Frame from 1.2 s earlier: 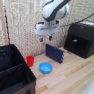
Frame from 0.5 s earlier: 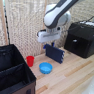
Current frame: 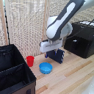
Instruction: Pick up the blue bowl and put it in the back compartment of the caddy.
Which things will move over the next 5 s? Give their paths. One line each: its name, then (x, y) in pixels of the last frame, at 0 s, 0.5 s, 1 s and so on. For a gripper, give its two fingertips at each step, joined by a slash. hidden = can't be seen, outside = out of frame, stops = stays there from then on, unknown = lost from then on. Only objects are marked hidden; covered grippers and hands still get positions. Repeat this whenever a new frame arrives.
blue bowl: (46, 68) (46, 68) (46, 68) (46, 65) (47, 60) (47, 52) (40, 41) (30, 36) (19, 36) (7, 44) (6, 54)
gripper: (55, 54)/(48, 56) (55, 62)/(48, 65) (55, 68)/(48, 70) (52, 69)/(51, 69) (53, 62)/(53, 62) (54, 51)/(54, 51) (47, 40)/(47, 40) (36, 33)/(36, 33) (27, 35)/(27, 35) (15, 42)/(15, 42) (9, 46)/(8, 46)

